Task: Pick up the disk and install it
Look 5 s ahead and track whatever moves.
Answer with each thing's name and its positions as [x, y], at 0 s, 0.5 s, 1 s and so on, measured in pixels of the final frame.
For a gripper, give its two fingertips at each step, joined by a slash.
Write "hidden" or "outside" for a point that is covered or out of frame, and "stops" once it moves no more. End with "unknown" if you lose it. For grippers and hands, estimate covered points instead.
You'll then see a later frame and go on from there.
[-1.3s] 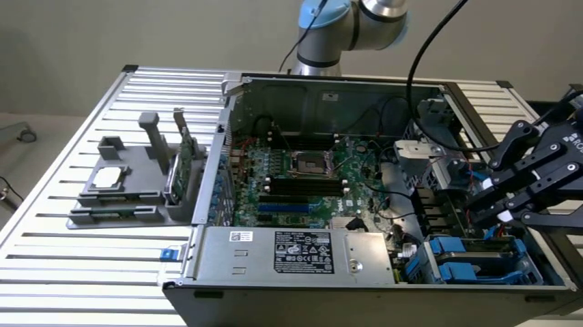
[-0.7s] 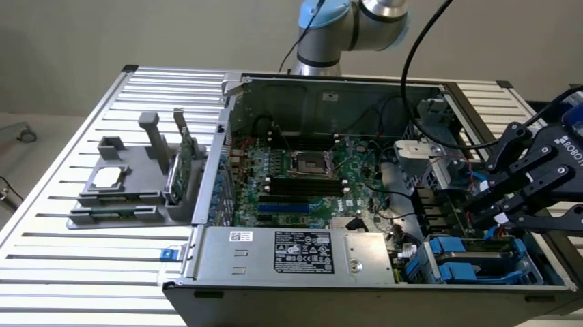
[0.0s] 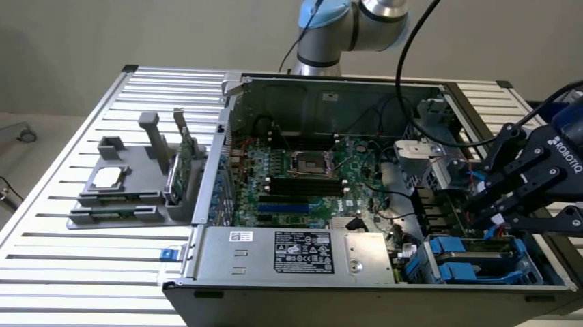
gripper: [476, 225]/[469, 210] [477, 225]/[470, 209] [476, 221]/[472, 213] [475, 219]/[473, 215] [475, 219]/[473, 215] [476, 222]/[474, 218] [475, 226]/[473, 222] [474, 229]/[472, 225] [476, 232]/[474, 228] [476, 235]/[474, 231] [475, 238]/[474, 233]

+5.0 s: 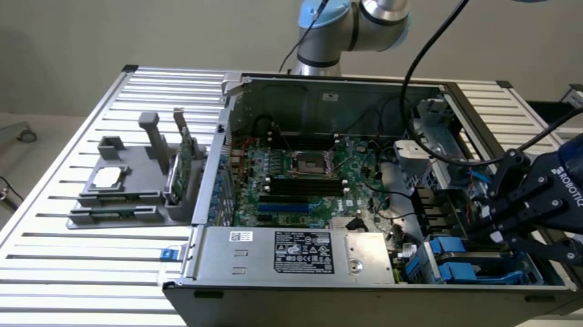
gripper: [475, 238]/[474, 233] [475, 239]/[473, 235] [473, 240]/[472, 235] [473, 239]/[471, 235] [472, 238]/[470, 233] [472, 239]/[469, 229] [476, 246]/[467, 219] [477, 247]/[466, 212] [466, 244]/[456, 210] [452, 237]/[446, 216] [445, 227]/[445, 225]

